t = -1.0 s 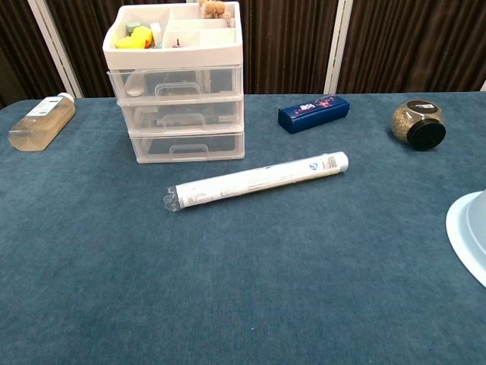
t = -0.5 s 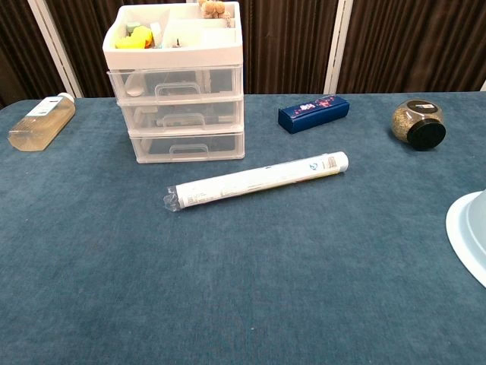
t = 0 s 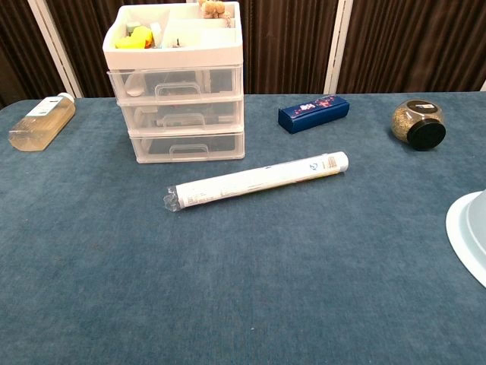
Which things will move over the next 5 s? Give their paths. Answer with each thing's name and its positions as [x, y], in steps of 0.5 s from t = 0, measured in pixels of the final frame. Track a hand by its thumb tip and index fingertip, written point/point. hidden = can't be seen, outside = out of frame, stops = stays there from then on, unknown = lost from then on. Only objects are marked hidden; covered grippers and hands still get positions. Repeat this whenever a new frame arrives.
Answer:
clear plastic drawer: [180, 78] [180, 78] [180, 78] [180, 78] [180, 78] [182, 79] [182, 84] [181, 89] [181, 89] [181, 89] [183, 96]
white spoon: [137, 82] [137, 82] [137, 82] [137, 82] [137, 82] [138, 83] [137, 88] [134, 93] [134, 93] [134, 93] [135, 101]
black robot hand: outside [36, 120]/[69, 103] [123, 111]/[142, 100] [170, 105]/[181, 97] [188, 103]/[196, 96] [195, 105]/[204, 99] [190, 113]/[202, 105] [171, 110]/[190, 99] [147, 85]/[176, 72] [136, 78]/[161, 73] [142, 93]/[162, 101]

